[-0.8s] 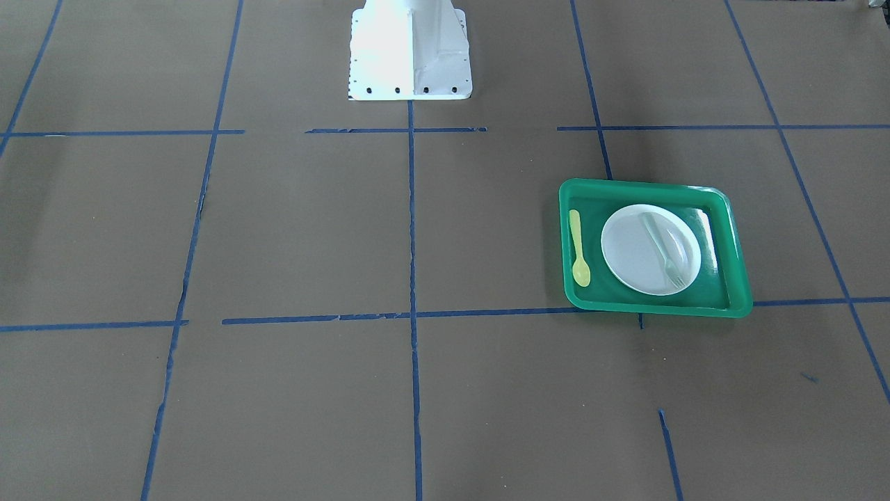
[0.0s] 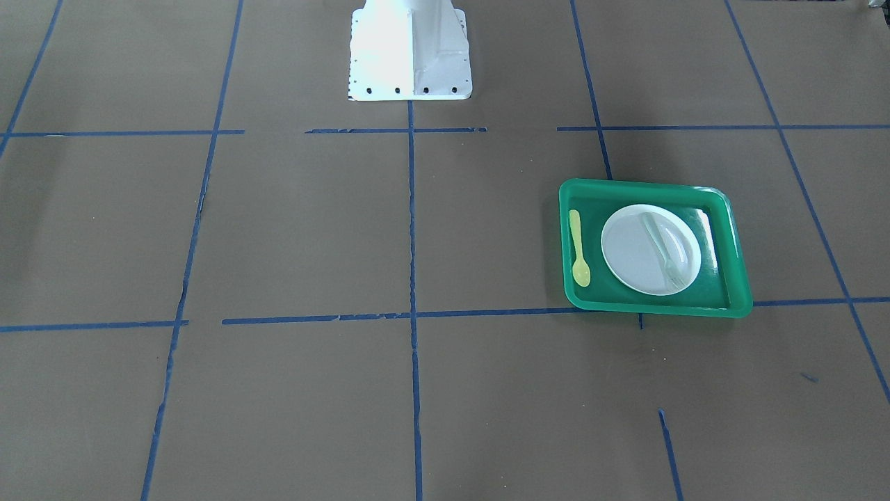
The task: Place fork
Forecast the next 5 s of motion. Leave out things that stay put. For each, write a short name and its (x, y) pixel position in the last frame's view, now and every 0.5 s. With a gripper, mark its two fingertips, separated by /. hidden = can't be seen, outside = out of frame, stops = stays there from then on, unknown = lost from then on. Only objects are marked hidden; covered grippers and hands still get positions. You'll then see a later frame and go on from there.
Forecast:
pale green plastic fork: (662, 249) (662, 249) (662, 249) (662, 249) (662, 249) (662, 249) (662, 249) (662, 248) (662, 245) (679, 244) (699, 242)
robot's left gripper: outside (800, 202)/(755, 204) (724, 228)/(677, 230) (695, 239)/(650, 244) (682, 238)/(641, 240) (676, 240)/(641, 242) (670, 243)/(644, 244) (662, 244)/(649, 245) (657, 239)/(648, 239) (667, 230)/(658, 230) (702, 232)/(693, 232)

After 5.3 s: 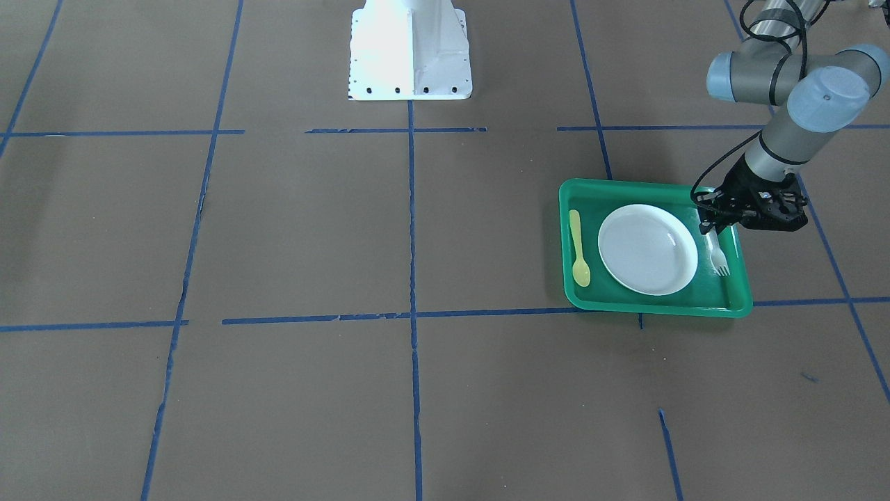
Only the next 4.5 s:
robot's left gripper: (711, 233)/(701, 232) (717, 234)/(706, 233) (756, 234)/(711, 230) (850, 227)/(795, 215) outside outside outside outside outside outside

